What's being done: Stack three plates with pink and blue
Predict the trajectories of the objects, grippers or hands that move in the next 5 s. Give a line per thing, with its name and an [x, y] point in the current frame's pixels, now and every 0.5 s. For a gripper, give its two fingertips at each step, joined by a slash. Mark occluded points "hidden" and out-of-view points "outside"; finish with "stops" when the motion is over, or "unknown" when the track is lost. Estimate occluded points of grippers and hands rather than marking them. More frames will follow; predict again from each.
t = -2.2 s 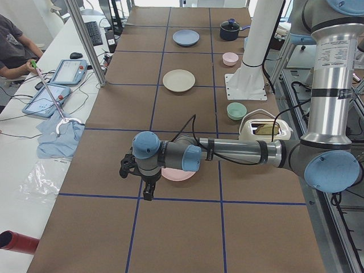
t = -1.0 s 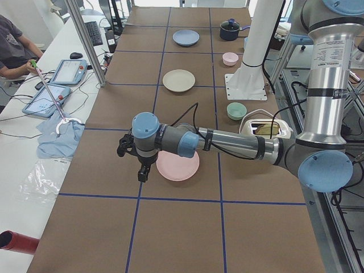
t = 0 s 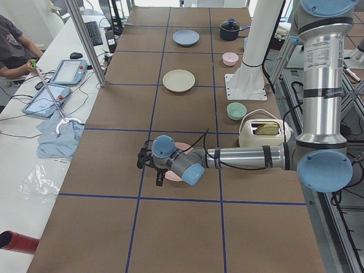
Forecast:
pink plate: [178, 162] [178, 162] [178, 162] [178, 162] [178, 160] [179, 155] [178, 145] [169, 120] [166, 111] [163, 101] [160, 92]
robot's left gripper: [159, 181]/[163, 164] [171, 179]/[174, 163] [172, 182]/[175, 166] [174, 182]/[176, 171] [175, 180]/[175, 176] [175, 178]/[175, 177] [175, 164]/[175, 163] [167, 137]/[167, 136] [163, 114]/[163, 113] [163, 110]/[163, 109] [163, 108]/[163, 108]
robot's right gripper: [183, 7]/[183, 4] [182, 6]/[182, 3] [182, 6]/[182, 3] [181, 6]/[182, 3] [181, 6]/[181, 3] [181, 6]/[181, 3] [180, 7]/[180, 4] [180, 15]/[179, 11] [179, 27]/[178, 23] [181, 31]/[180, 28] [183, 34]/[182, 31]

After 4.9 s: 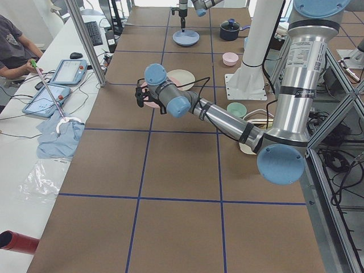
pink plate: [160, 93] [161, 89] [162, 86] [168, 80] [175, 73] [179, 70] [179, 74] [179, 78] stops
blue plate: [186, 38] [185, 38] [184, 38] [182, 34] [179, 28] [176, 25] [174, 25] [172, 25] [171, 29] [172, 42] [173, 54]
robot's left gripper: [163, 108]/[163, 108] [163, 108]/[163, 107] [164, 104]/[164, 103] [171, 92]/[171, 92] [178, 84]/[178, 83] [184, 83]/[184, 83] [183, 85]/[182, 85] [182, 87]/[182, 86] [185, 89]/[183, 83] [183, 94]/[180, 81] [172, 102]/[171, 89]
robot's right gripper: [183, 34]/[182, 31] [183, 34]/[183, 33] [183, 33]/[183, 33] [181, 27]/[181, 27] [178, 23]/[178, 23] [176, 21]/[176, 21] [174, 20]/[174, 20] [173, 21]/[173, 21] [172, 24]/[172, 24] [171, 33]/[171, 33] [174, 49]/[174, 49]

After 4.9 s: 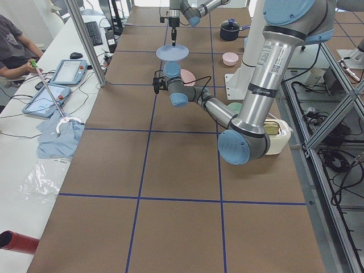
blue plate: [172, 53] [175, 61] [178, 69] [181, 78] stops
robot's left gripper: [173, 101]/[172, 88] [168, 105]/[168, 91] [167, 110]/[167, 96] [167, 112]/[167, 97] [167, 115]/[166, 100] [159, 130]/[161, 116] [144, 154]/[151, 139] [142, 180]/[151, 163] [146, 196]/[154, 178] [153, 200]/[160, 181] [156, 201]/[163, 182]
robot's right gripper: [173, 47]/[174, 47] [178, 60]/[178, 60] [181, 67]/[181, 67] [180, 68]/[180, 67] [175, 63]/[175, 60] [166, 48]/[168, 45] [169, 33]/[168, 28] [177, 20]/[175, 16] [182, 16]/[181, 11] [182, 10]/[183, 6] [184, 5]/[186, 1]

